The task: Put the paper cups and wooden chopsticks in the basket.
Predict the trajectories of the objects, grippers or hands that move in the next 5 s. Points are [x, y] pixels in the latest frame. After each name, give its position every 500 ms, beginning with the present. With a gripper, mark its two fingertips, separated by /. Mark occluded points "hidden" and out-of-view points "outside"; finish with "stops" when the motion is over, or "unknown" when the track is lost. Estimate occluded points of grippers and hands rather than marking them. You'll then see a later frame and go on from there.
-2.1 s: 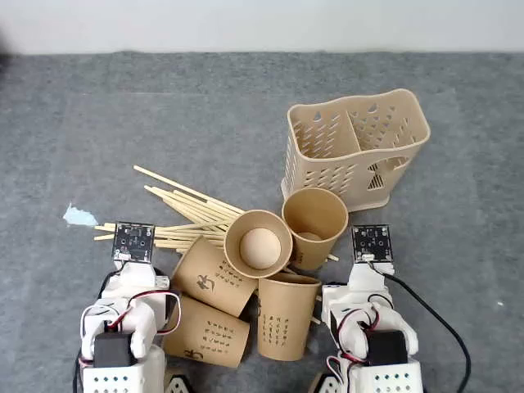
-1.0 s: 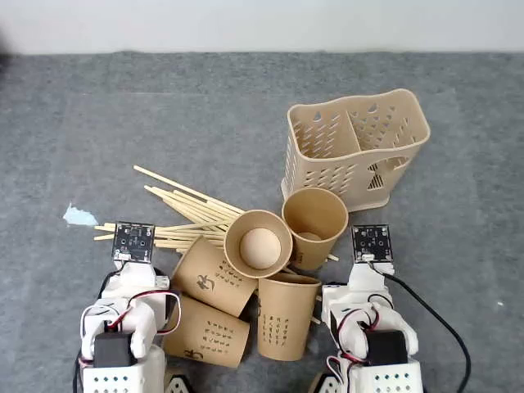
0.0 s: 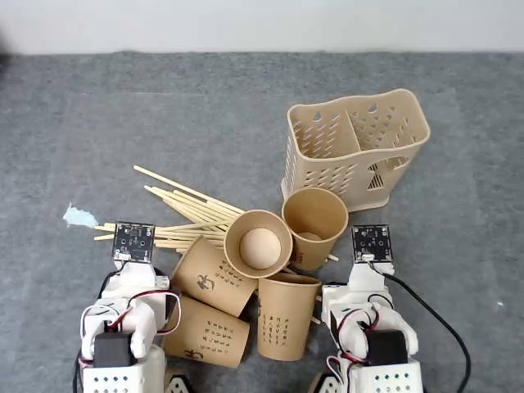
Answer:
brown paper cup: [314, 227] [314, 227] [314, 227] [314, 227] [312, 226] [308, 225] [307, 226] [318, 228] [329, 204] [356, 164] [387, 121]
brown paper cup: [258, 244] [258, 244] [258, 244] [258, 244] [254, 244] [249, 245] stops
right gripper: [350, 291]/[357, 291] [350, 291]/[357, 291] [352, 270]/[359, 269] [353, 239]/[363, 238] [345, 233]/[358, 233] [335, 234]/[352, 236] [329, 235]/[347, 238] [343, 231]/[352, 233] [368, 201]/[380, 204] [388, 167]/[399, 170] [407, 132]/[417, 135]

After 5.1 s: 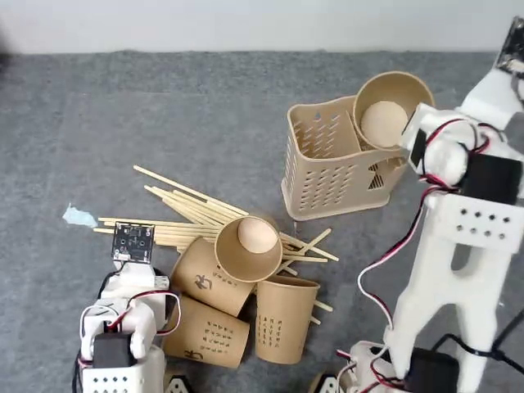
brown paper cup: [393, 112] [388, 128] stops
brown paper cup: [249, 247] [249, 247] [249, 247] [249, 247] [242, 243] [244, 212] [297, 153] [369, 112] [373, 124] [380, 124] [386, 125]
right gripper: [411, 124]/[420, 128] [395, 134]/[429, 143] [339, 184]/[376, 182] [278, 244]/[313, 231] [261, 252]/[284, 240] [271, 236]/[282, 231] [323, 185]/[335, 182] [385, 145]/[396, 145] [386, 142]/[396, 146] [378, 150]/[397, 154] [370, 158]/[398, 162]

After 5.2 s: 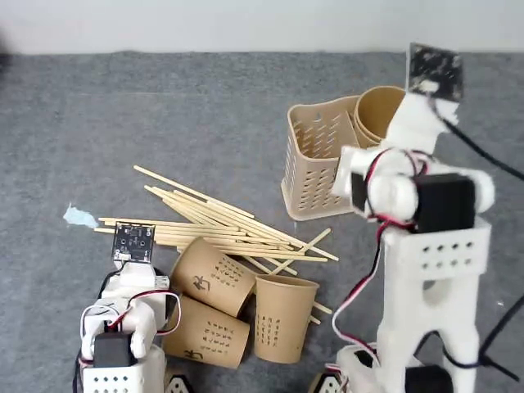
brown paper cup: [284, 318] [284, 318] [284, 318] [284, 318] [282, 319] [293, 298] [289, 253] [326, 180] [399, 100] [400, 104] [391, 120]
right gripper: [367, 161]/[399, 165] [306, 251]/[339, 247] [297, 271]/[325, 256] [295, 280]/[318, 260] [287, 293]/[300, 276] [288, 274]/[297, 264] [281, 244]/[288, 236] [311, 191]/[319, 183] [370, 127]/[379, 120] [364, 134]/[382, 121] [319, 181]/[343, 162]

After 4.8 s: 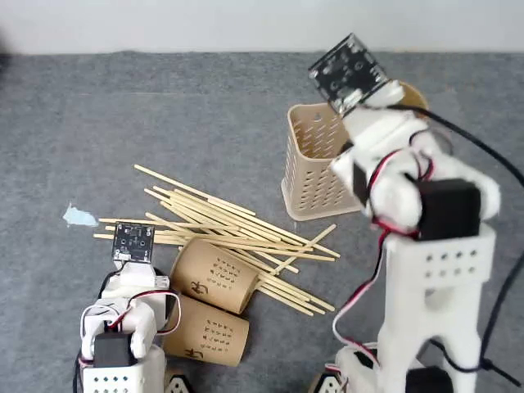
brown paper cup: [214, 276] [214, 276] [214, 276] [214, 275] [214, 269] [210, 260] [208, 258] [209, 261] [210, 263] [210, 263] [206, 262]
brown paper cup: [206, 332] [206, 332] [206, 332] [206, 332] [206, 332] [206, 332] [205, 333] [203, 336] [201, 338] [199, 346] [198, 354]
left gripper: [147, 277]/[141, 277] [147, 277]/[141, 277] [147, 277]/[141, 277] [147, 277]/[141, 277] [147, 277]/[141, 277] [147, 277]/[141, 277] [134, 280]/[127, 281] [111, 285]/[105, 287] [88, 291]/[82, 294] [77, 295]/[72, 298] [76, 297]/[70, 300]
right gripper: [350, 149]/[375, 131] [272, 229]/[296, 209] [233, 285]/[256, 260] [226, 290]/[249, 261] [227, 291]/[249, 255] [223, 285]/[244, 245] [216, 279]/[239, 240] [213, 276]/[238, 237] [209, 272]/[237, 233] [201, 278]/[228, 238] [197, 285]/[219, 244]

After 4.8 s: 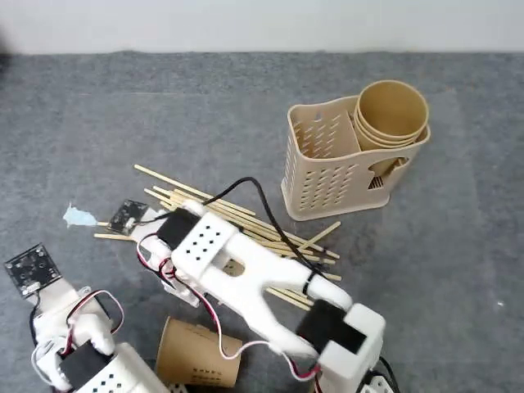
brown paper cup: [210, 262] [202, 256] [209, 227] [255, 158] [369, 72] [383, 70] [387, 80] [390, 105] [391, 115] stops
right gripper: [194, 286]/[219, 244] [201, 279]/[219, 240] [210, 249]/[231, 214] [255, 186]/[286, 162] [348, 101]/[390, 98] [358, 96]/[403, 95] [363, 104]/[457, 121] [380, 117]/[457, 128] [364, 154]/[419, 151] [306, 230]/[346, 210] [247, 313]/[272, 280]

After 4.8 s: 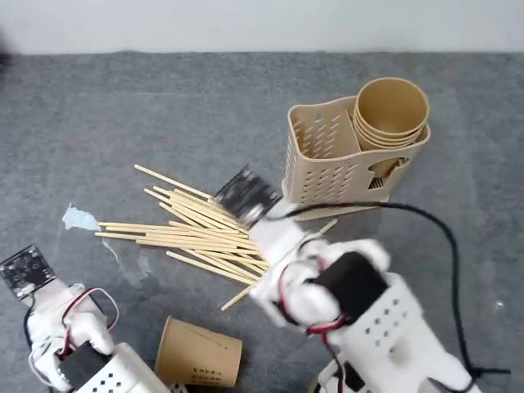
left gripper: [70, 296]/[65, 300] [66, 298]/[61, 302] [66, 298]/[61, 302] [66, 298]/[61, 302] [66, 298]/[61, 302] [66, 298]/[61, 302] [69, 294]/[63, 298] [84, 276]/[77, 278] [107, 260]/[100, 261] [116, 247]/[109, 246] [118, 238]/[111, 237]
right gripper: [270, 282]/[301, 254] [219, 349]/[237, 309] [206, 365]/[224, 323] [208, 368]/[227, 326] [207, 363]/[226, 323] [207, 358]/[226, 320] [215, 344]/[236, 310] [260, 298]/[288, 274] [309, 279]/[343, 267] [326, 272]/[361, 264] [316, 280]/[351, 269]

